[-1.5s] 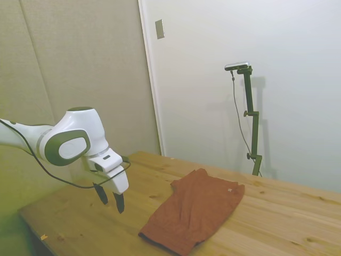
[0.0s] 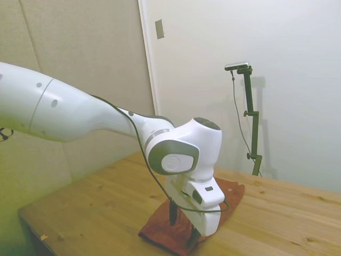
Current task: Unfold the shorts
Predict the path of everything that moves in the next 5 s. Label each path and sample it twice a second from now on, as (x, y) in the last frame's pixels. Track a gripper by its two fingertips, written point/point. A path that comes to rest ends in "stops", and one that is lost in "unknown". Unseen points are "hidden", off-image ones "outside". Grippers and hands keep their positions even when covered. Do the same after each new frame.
rust-red shorts: (193, 210) (193, 210) (193, 210) (192, 210) (192, 210) (189, 209) (181, 208) (174, 207) stops
robot gripper: (172, 226)/(188, 247) (169, 229)/(186, 252) (169, 233)/(184, 254) (173, 236)/(181, 247) (175, 237)/(179, 242) (161, 212)/(166, 216) (137, 191)/(142, 194) (124, 188)/(129, 191) (120, 189)/(129, 194) (146, 178)/(159, 186) (190, 183)/(201, 197)

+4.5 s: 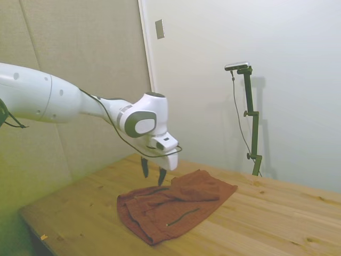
rust-red shorts: (173, 206) (173, 206) (173, 206) (173, 206) (173, 206) (173, 206) (173, 206) (174, 204) (172, 202) (169, 199) (168, 199)
robot gripper: (146, 178)/(159, 186) (190, 183)/(201, 197) (200, 185)/(208, 202) (203, 187)/(209, 202) (205, 191)/(208, 200) (204, 192)/(207, 197) (198, 182)/(201, 186) (178, 164)/(181, 166) (163, 160)/(166, 163) (150, 161)/(153, 165) (144, 160)/(149, 166)

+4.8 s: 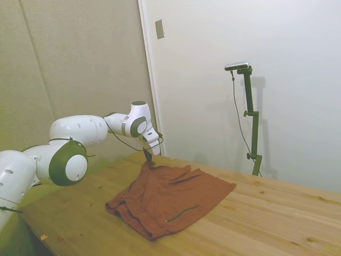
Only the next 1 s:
robot gripper: (148, 161)/(152, 166) (138, 160)/(145, 166) (128, 160)/(137, 166)

